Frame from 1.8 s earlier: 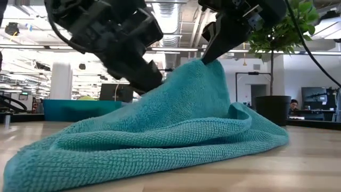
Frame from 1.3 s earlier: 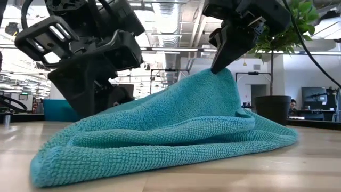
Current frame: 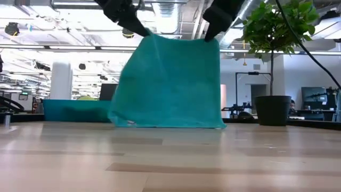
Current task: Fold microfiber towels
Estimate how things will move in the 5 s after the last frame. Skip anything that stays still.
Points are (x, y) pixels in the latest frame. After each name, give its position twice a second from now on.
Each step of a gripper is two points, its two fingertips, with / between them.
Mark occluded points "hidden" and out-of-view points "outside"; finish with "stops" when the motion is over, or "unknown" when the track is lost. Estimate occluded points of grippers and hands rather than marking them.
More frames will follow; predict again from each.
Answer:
teal microfiber towel: (170, 85) (179, 84) (176, 86) (174, 89) (170, 94) (166, 102) (165, 109) (169, 118) (175, 126) stops
robot's left gripper: (149, 37)/(149, 37) (145, 42)/(145, 42) (149, 38)/(149, 38) (132, 53)/(132, 53) (96, 64)/(96, 64) (83, 74)/(83, 74) (99, 92)/(99, 92) (112, 94)/(112, 94) (113, 94)/(113, 94) (100, 93)/(93, 93) (99, 119)/(92, 123)
robot's right gripper: (206, 41)/(206, 41) (210, 34)/(210, 34) (213, 39)/(213, 38) (214, 46)/(214, 46) (249, 63)/(249, 63) (256, 78)/(255, 78) (228, 91)/(228, 91) (228, 95)/(228, 95) (226, 95)/(226, 94) (226, 93)/(227, 92) (225, 92)/(226, 91)

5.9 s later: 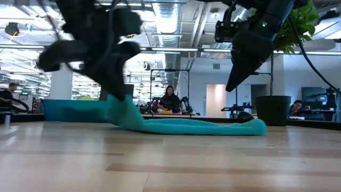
teal microfiber towel: (178, 123) (198, 125) (216, 120) (192, 122) (164, 125) (169, 124) (188, 124) (196, 124) (213, 121) (229, 118) (203, 120)
robot's left gripper: (122, 102)/(122, 102) (166, 112)/(166, 112) (211, 90)/(211, 90) (157, 102)/(157, 102) (85, 103)/(85, 103) (133, 101)/(133, 101) (186, 97)/(186, 97) (191, 96)/(191, 96) (218, 81)/(218, 81) (208, 80)/(208, 80) (121, 96)/(121, 96)
robot's right gripper: (227, 91)/(228, 91) (232, 94)/(233, 93) (245, 88)/(246, 88) (248, 102)/(250, 102) (227, 117)/(230, 116) (220, 139)/(223, 134) (219, 136)/(222, 131) (231, 79)/(232, 83) (256, 48)/(250, 58) (272, 72)/(268, 78) (265, 81)/(262, 86)

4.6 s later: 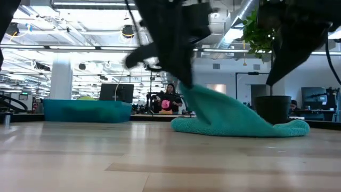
teal microfiber towel: (232, 117) (195, 120) (159, 124) (167, 121) (188, 117) (186, 119) (193, 128) (198, 130) stops
robot's left gripper: (194, 86)/(194, 86) (107, 95)/(107, 95) (82, 90)/(82, 90) (161, 88)/(161, 88) (206, 77)/(206, 77) (204, 83)/(202, 84) (207, 80)/(200, 85) (165, 80)/(160, 80) (162, 95)/(159, 90) (164, 107)/(163, 99) (163, 114)/(161, 106)
robot's right gripper: (270, 79)/(268, 84) (260, 81)/(256, 86) (224, 126)/(220, 122) (217, 143)/(215, 138) (218, 144)/(216, 139) (217, 143)/(215, 138) (221, 137)/(216, 132) (232, 90)/(223, 92) (241, 76)/(230, 79) stops

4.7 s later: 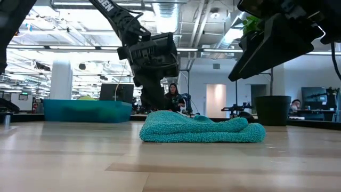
teal microfiber towel: (198, 130) (198, 130) (198, 130) (199, 130) (199, 130) (200, 130) (204, 130) (159, 124) (130, 115) (110, 107) (102, 103)
robot's left gripper: (163, 109)/(162, 100) (159, 120)/(158, 112) (150, 108)/(148, 102) (145, 119)/(149, 109) (147, 124)/(151, 114) (153, 133)/(158, 123) (157, 132)/(157, 131) (142, 118)/(142, 118) (116, 99)/(116, 99) (108, 90)/(108, 90) (97, 81)/(97, 81)
robot's right gripper: (241, 77)/(230, 79) (241, 76)/(230, 79) (242, 78)/(231, 80) (241, 79)/(230, 81) (240, 79)/(230, 82) (241, 80)/(231, 82) (241, 81)/(231, 83) (243, 83)/(233, 84) (243, 83)/(233, 84) (228, 83)/(224, 82) (220, 85)/(219, 83)

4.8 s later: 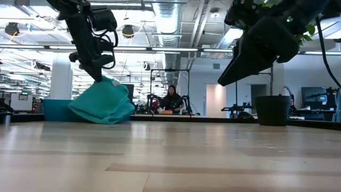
teal microfiber towel: (103, 103) (100, 102) (97, 101) (95, 101) (94, 104) stops
robot's left gripper: (101, 82)/(101, 82) (92, 81)/(92, 81) (96, 88)/(96, 88) (94, 88)/(95, 89) (91, 85)/(95, 88) (99, 61)/(99, 61) (95, 41)/(95, 41) (89, 37)/(89, 37) (92, 47)/(92, 47) (93, 54)/(93, 54) (93, 61)/(93, 61)
robot's right gripper: (221, 84)/(219, 83) (220, 85)/(219, 83) (220, 85)/(219, 83) (220, 85)/(219, 83) (223, 86)/(220, 85) (222, 50)/(222, 50) (234, 18)/(234, 18) (249, 32)/(249, 33) (263, 42)/(263, 43) (273, 43)/(272, 43) (274, 42)/(273, 43)

